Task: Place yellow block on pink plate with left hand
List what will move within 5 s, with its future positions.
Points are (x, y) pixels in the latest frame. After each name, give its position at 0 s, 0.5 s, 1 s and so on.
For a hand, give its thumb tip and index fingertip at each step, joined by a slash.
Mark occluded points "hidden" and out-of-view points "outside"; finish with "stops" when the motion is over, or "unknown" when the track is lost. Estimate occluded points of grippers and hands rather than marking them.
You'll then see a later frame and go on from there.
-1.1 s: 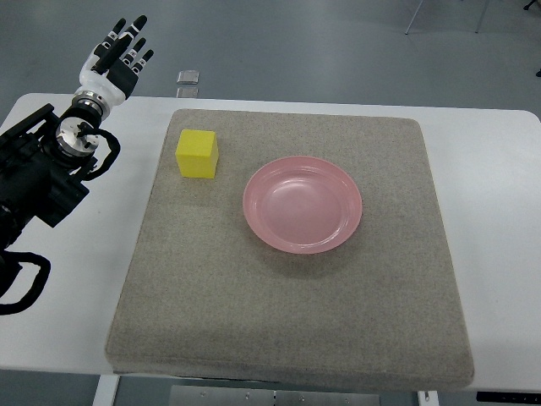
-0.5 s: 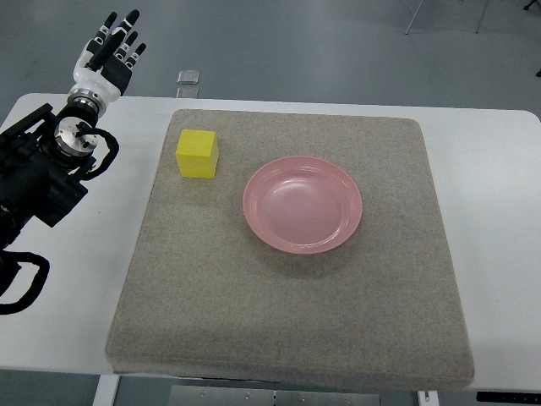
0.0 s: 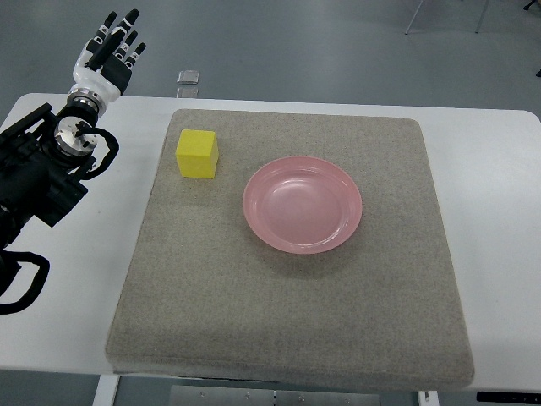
yellow block: (197, 154) (197, 154) (197, 154) (197, 154) (197, 154) (197, 154) (197, 154) (198, 155) (199, 156) (222, 148) (264, 152)
black and white robot hand: (136, 11)/(114, 14) (129, 6)/(106, 9) (118, 1)/(95, 2) (150, 0)/(125, 0) (189, 48)/(176, 4) (192, 120)/(209, 62) (186, 163)/(220, 112) (191, 172)/(224, 130) (198, 168)/(224, 139) (224, 157)/(243, 135) (265, 163)/(285, 141)

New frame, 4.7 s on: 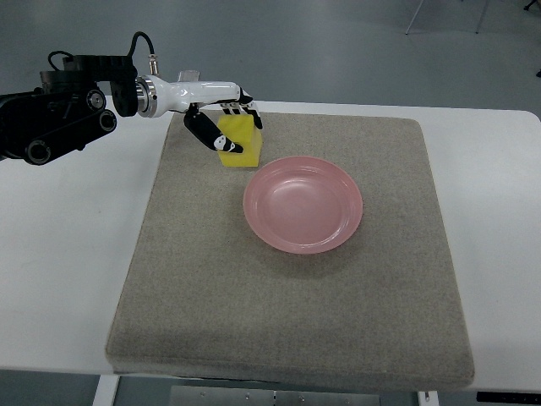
yellow block: (240, 140) (282, 162) (306, 183) (304, 195) stops
black and white robot hand: (242, 151)/(260, 128) (283, 172)/(305, 151) (307, 194)/(330, 173) (301, 209)/(333, 183) (286, 199)/(332, 158) (268, 165)/(315, 112) (230, 142)/(259, 85) (222, 102)/(221, 40) (211, 80)/(195, 35) (195, 52)/(166, 25) (182, 39)/(152, 17)

